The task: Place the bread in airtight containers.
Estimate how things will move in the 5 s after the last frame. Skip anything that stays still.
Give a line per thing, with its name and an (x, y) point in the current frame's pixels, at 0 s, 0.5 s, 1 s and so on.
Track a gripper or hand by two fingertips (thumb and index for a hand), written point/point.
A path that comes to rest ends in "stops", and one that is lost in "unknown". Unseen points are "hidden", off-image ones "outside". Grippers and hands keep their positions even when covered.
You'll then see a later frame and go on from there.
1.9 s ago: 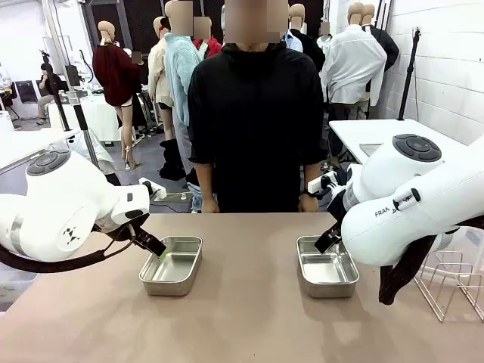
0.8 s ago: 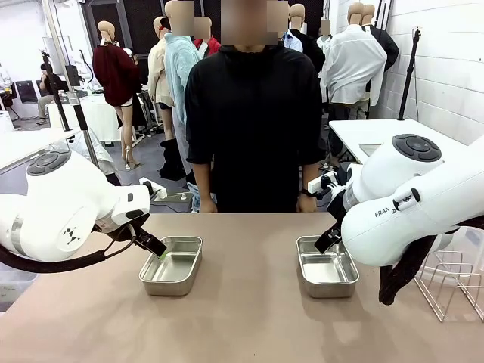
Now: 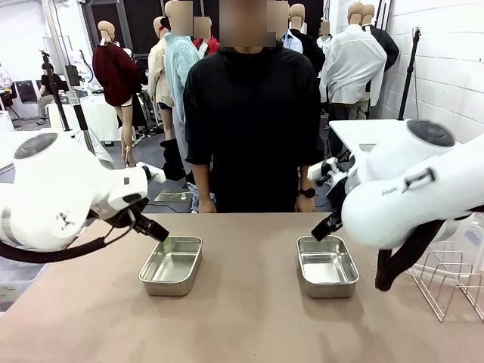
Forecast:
golden croissant: hidden hidden hidden (408, 157) (408, 156) (401, 148) (356, 137) (265, 154) (249, 158) (240, 160) (231, 163)
golden croissant: hidden (396, 147) (396, 147) (396, 147) (396, 146) (394, 138) (376, 129) (319, 153) (305, 158) (296, 161) (287, 163)
perforated metal tray: (405, 157) (405, 157) (405, 157) (405, 157) (404, 156) (399, 148) (366, 139) (292, 159) (275, 163) (266, 165) (257, 167)
metal tongs: hidden hidden hidden (406, 166) (407, 165) (405, 157) (347, 143) (234, 155) (218, 159) (209, 160) (200, 161)
hand on the left: (216, 216)/(209, 225) (216, 216)/(209, 225) (250, 212)/(246, 221) (306, 192)/(306, 200) (403, 156)/(406, 163) (393, 156)/(394, 164) (334, 147)/(329, 157) (223, 153)/(216, 163) (209, 153)/(202, 164) (201, 155)/(194, 165) (194, 157)/(187, 167)
hand on the right: (296, 215)/(302, 223) (296, 215)/(302, 223) (313, 192)/(319, 197) (334, 160)/(342, 161) (363, 137)/(372, 136) (370, 136)/(377, 134) (361, 126)/(370, 124) (332, 144)/(343, 148) (326, 148)/(336, 154) (318, 150)/(327, 156) (310, 153)/(318, 158)
robot's left gripper: (167, 243)/(143, 231) (154, 211)/(130, 203) (134, 194)/(113, 188) (137, 195)/(116, 190) (137, 195)/(116, 189) (137, 195)/(116, 189) (137, 195)/(116, 189) (137, 195)/(116, 189) (137, 195)/(116, 189) (137, 195)/(116, 189) (142, 197)/(119, 193)
robot's right gripper: (340, 222)/(315, 238) (391, 175)/(363, 184) (412, 170)/(384, 178) (411, 171)/(384, 178) (412, 170)/(384, 178) (412, 170)/(384, 178) (412, 170)/(384, 178) (412, 170)/(384, 178) (412, 170)/(384, 178) (412, 170)/(384, 178) (406, 175)/(378, 183)

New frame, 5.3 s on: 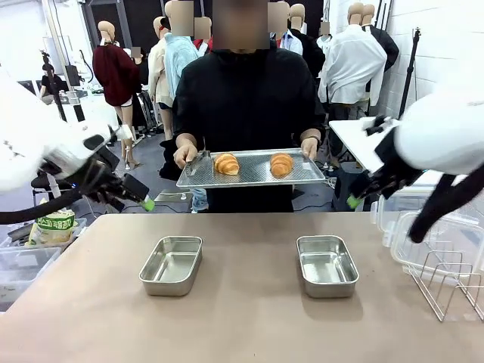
rectangular steel container: (171, 265) (171, 265) (171, 265) (171, 265) (171, 265) (171, 265) (171, 265) (168, 266) (164, 266) (162, 265) (161, 258)
golden croissant: (226, 164) (226, 166) (225, 168) (224, 170) (223, 170) (223, 171) stops
golden croissant: (281, 164) (281, 166) (280, 168) (279, 170) (278, 170) (277, 171) stops
perforated metal tray: (251, 168) (251, 170) (250, 172) (249, 174) (248, 175) stops
metal tongs: (194, 162) (195, 163) (195, 165) (195, 167) (193, 168) (193, 169) stops
hand on the right: (306, 154)/(312, 159) (304, 157)/(311, 162) (303, 159)/(310, 164) (302, 161)/(309, 166) stops
robot's left gripper: (151, 209)/(124, 210) (149, 236)/(118, 240) (149, 251)/(119, 254) (155, 262)/(126, 263) (158, 263)/(129, 263) (157, 263)/(128, 262) (158, 268)/(129, 267) (158, 270)/(135, 269) (151, 272)/(142, 271) (146, 271)/(145, 271) (143, 263)/(142, 263)
robot's right gripper: (382, 199)/(350, 206) (373, 234)/(340, 243) (374, 263)/(341, 270) (375, 267)/(342, 273) (374, 268)/(340, 272) (372, 268)/(338, 270) (371, 266)/(338, 270) (367, 270)/(340, 273) (357, 272)/(348, 273) (353, 273)/(351, 273) (354, 271)/(353, 271)

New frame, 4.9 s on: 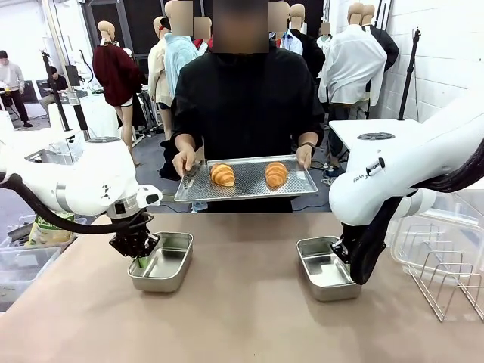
rectangular steel container: (161, 262) (163, 232) (172, 211) (177, 208) stops
rectangular steel container: (329, 268) (340, 240) (349, 208) (349, 199) stops
golden croissant: (222, 175) (223, 173) (223, 172) (224, 172) (226, 173) (228, 176) (235, 171) (239, 170) (242, 172) (309, 146) (343, 191)
golden croissant: (276, 174) (276, 173) (277, 172) (278, 172) (279, 172) (281, 174) (287, 169) (289, 168) (291, 169) (293, 169) (302, 169)
perforated metal tray: (246, 178) (247, 177) (247, 176) (248, 175) (250, 176) (253, 179) (258, 176) (261, 176) (262, 177) (265, 177) (271, 177)
metal tongs: (191, 172) (192, 171) (193, 170) (193, 169) (196, 168) (202, 164) (218, 151) (223, 153) (225, 159) (288, 135) (325, 161)
hand on the left: (188, 167)/(182, 176) (189, 166)/(183, 175) (190, 165)/(184, 175) (191, 165)/(185, 175) (197, 165)/(188, 174) (211, 162)/(194, 171) (217, 146)/(204, 155) (219, 145)/(209, 155) (222, 149)/(213, 161) (273, 117)/(262, 130) (324, 136)/(309, 148)
hand on the right: (300, 163)/(307, 169) (301, 162)/(308, 168) (301, 161)/(308, 167) (301, 161)/(308, 166) (302, 162)/(309, 167) (303, 162)/(310, 167) (306, 159)/(313, 163) (307, 159)/(315, 163) (308, 160)/(315, 163) (311, 160)/(318, 163) (316, 159)/(324, 163)
robot's left gripper: (144, 266)/(143, 266) (144, 236)/(142, 236) (157, 217)/(156, 217) stops
robot's right gripper: (354, 273)/(352, 273) (365, 245)/(363, 245) (379, 211)/(377, 211) (373, 208)/(371, 208) stops

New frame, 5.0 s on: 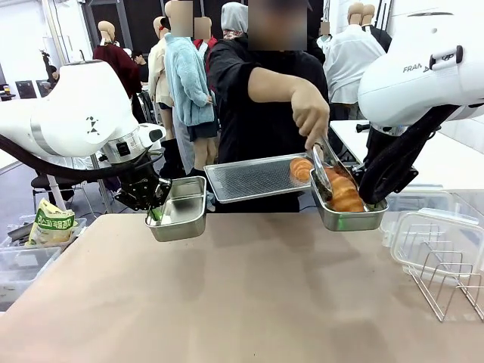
rectangular steel container: (348, 199) (348, 199) (348, 199) (348, 199) (348, 199) (347, 204) (340, 229) (329, 257) (334, 260) (339, 264) (343, 265)
golden croissant: (343, 191) (343, 194) (344, 198) (344, 199) (344, 199) (343, 204) (337, 229) (326, 258) (331, 261) (335, 264) (337, 266)
golden croissant: (302, 169) (302, 169) (303, 169) (302, 168) (299, 167) (294, 165) (284, 165) (279, 166) (278, 166) stops
perforated metal tray: (271, 177) (272, 177) (273, 176) (272, 175) (270, 173) (266, 171) (256, 169) (251, 170) stops
metal tongs: (325, 161) (285, 164) (245, 167) (228, 167) (227, 164) (224, 162) (213, 159) (209, 159) (207, 159) stops
hand on the left: (324, 136)/(309, 148) (285, 147)/(271, 159) (246, 159)/(233, 169) (229, 161)/(216, 171) (226, 158)/(213, 169) (222, 155)/(209, 166) (210, 154)/(201, 166) (208, 154)/(197, 166) stops
hand on the right: (316, 159)/(324, 163) (318, 159)/(326, 163) (321, 159)/(328, 163) (320, 159)/(328, 163) (319, 158)/(326, 162) (316, 157)/(323, 161) (306, 156)/(313, 160) (302, 157)/(310, 161) (301, 157)/(309, 161) stops
robot's right gripper: (374, 206)/(372, 206) (374, 206)/(372, 206) (374, 206)/(372, 206) (374, 206)/(372, 206) (374, 206)/(372, 206) (374, 206)/(372, 206) (364, 240)/(362, 240) (351, 265)/(350, 265) (365, 268)/(363, 268) (366, 272)/(364, 272) (373, 274)/(360, 274)

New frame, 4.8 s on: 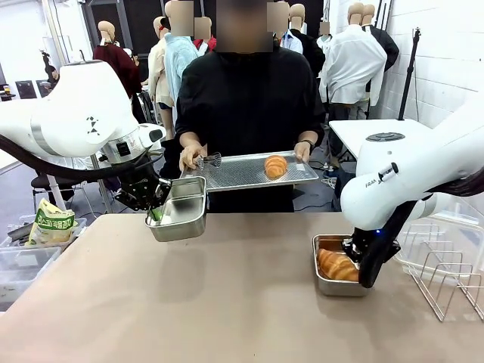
golden croissant: (275, 166) (274, 166) (273, 166) (273, 166) (272, 165) (263, 163) (244, 158) (195, 153) (184, 195) (183, 209) (183, 209)
perforated metal tray: (248, 171) (247, 171) (246, 170) (245, 170) (243, 169) (234, 166) (227, 168) (239, 170) (249, 170) (252, 169) (256, 169)
metal tongs: (205, 160) (204, 159) (203, 158) (203, 158) (209, 143) (232, 132) (233, 130) (185, 127) (180, 158) (184, 165) (207, 157)
hand on the left: (205, 155)/(194, 168) (204, 154)/(193, 167) (203, 154)/(192, 167) (203, 154)/(191, 166) (200, 137)/(191, 149) (228, 123)/(213, 131) (236, 121)/(218, 125) (189, 112)/(169, 117) (192, 137)/(168, 139) (193, 150)/(170, 154) (206, 148)/(193, 157)
hand on the right: (299, 157)/(306, 162) (297, 157)/(305, 162) (297, 157)/(304, 161) (296, 157)/(304, 161) (298, 156)/(305, 162) (293, 154)/(299, 162) (288, 155)/(293, 164) (297, 158)/(303, 165) (305, 157)/(311, 164) (307, 157)/(314, 164) (313, 158)/(320, 164)
robot's right gripper: (369, 273)/(363, 273) (378, 271)/(354, 270) (386, 260)/(349, 259) (387, 260)/(349, 259) (387, 260)/(349, 259) (396, 249)/(357, 249) (410, 192)/(368, 194) (406, 185)/(364, 187) stops

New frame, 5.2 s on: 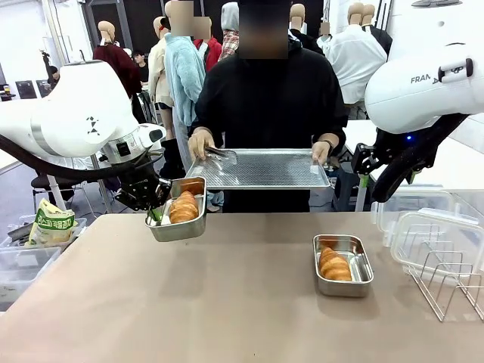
rectangular steel container: (177, 209) (177, 209) (177, 209) (181, 229) (187, 257) (188, 255) (187, 256) stops
golden croissant: (183, 209) (183, 209) (183, 209) (186, 228) (192, 257) (193, 255) (192, 256) stops
perforated metal tray: (257, 169) (260, 168) (258, 166) (250, 163) (247, 165) stops
hand on the left: (212, 147)/(203, 159) (217, 147)/(207, 158) (216, 147)/(206, 158) (209, 144)/(200, 157) (207, 148)/(197, 160) (207, 150)/(196, 161) (208, 151)/(197, 162) (209, 151)/(197, 161) (204, 150)/(191, 160) (195, 148)/(184, 159) (194, 148)/(183, 159)
hand on the right: (315, 158)/(322, 164) (318, 157)/(325, 162) (316, 155)/(323, 161) (306, 152)/(313, 157) (303, 153)/(309, 158) stops
robot's left gripper: (159, 219)/(158, 219) (159, 219)/(158, 219) (159, 219)/(158, 219) (163, 238)/(162, 238) (171, 271)/(170, 271) (171, 259)/(170, 259) (170, 261)/(166, 261) (179, 258)/(159, 261) (185, 250)/(153, 254) stops

